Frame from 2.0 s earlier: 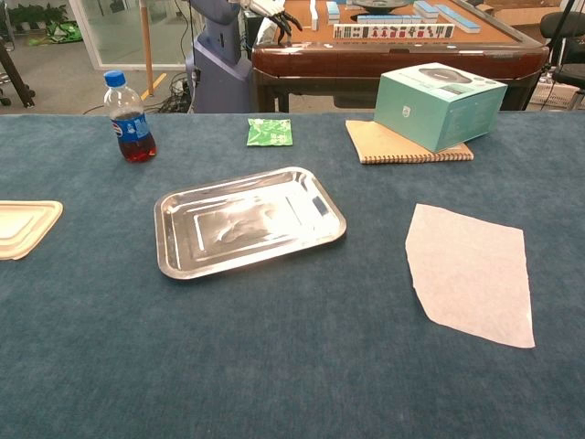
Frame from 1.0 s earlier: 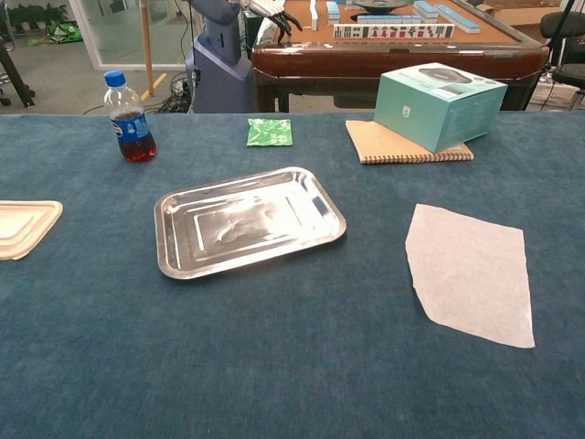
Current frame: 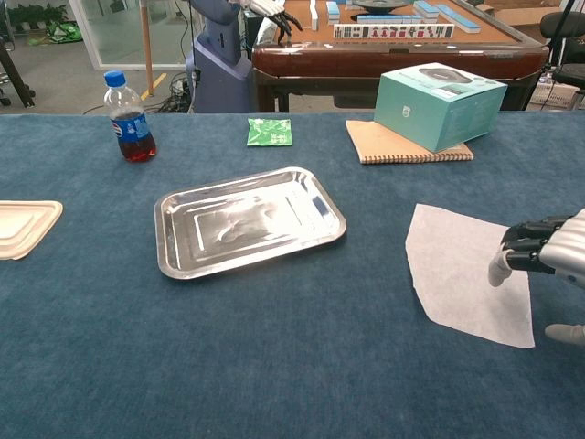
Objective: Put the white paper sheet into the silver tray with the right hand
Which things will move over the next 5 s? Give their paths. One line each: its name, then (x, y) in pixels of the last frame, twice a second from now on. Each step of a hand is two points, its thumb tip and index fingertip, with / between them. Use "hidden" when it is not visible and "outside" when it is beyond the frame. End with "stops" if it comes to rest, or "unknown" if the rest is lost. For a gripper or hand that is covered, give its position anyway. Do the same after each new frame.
white paper sheet: (472, 273) (472, 273) (461, 266) (435, 242) (438, 194) (412, 143) (351, 132) (304, 112) (245, 162) (234, 187) (254, 200)
right silver robot hand: (548, 331)/(495, 283) (535, 326)/(485, 279) (510, 312)/(473, 277) (474, 272)/(462, 263) (468, 182)/(463, 179) (425, 106)/(421, 98) (345, 88)/(340, 80) (292, 77)/(289, 71) (240, 144)/(236, 139) (231, 183)/(226, 176) (249, 200)/(243, 191)

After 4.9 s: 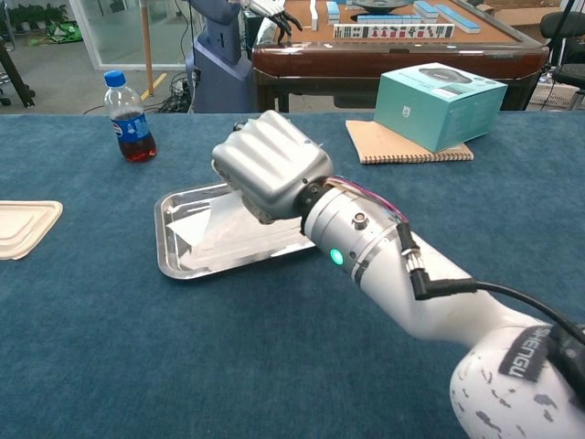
white paper sheet: (250, 200) (270, 201) (259, 205) (251, 213) (250, 221) stops
right silver robot hand: (245, 198)/(239, 190) (265, 205)/(259, 195) (255, 220)/(228, 184) (252, 229)/(207, 162) (258, 190)/(210, 130) (245, 158)/(210, 154) (227, 185)/(208, 203) (227, 203)/(217, 222) (218, 212)/(210, 230) (209, 211)/(202, 228) (206, 209)/(199, 224)

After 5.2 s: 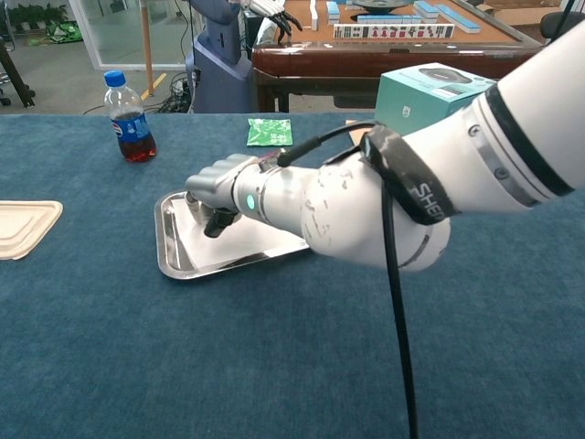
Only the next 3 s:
right silver robot hand: (207, 208)/(200, 222) (203, 207)/(197, 220) (197, 204)/(190, 214) (200, 184)/(186, 192) (321, 103)/(293, 111) (499, 74)/(466, 41) outside

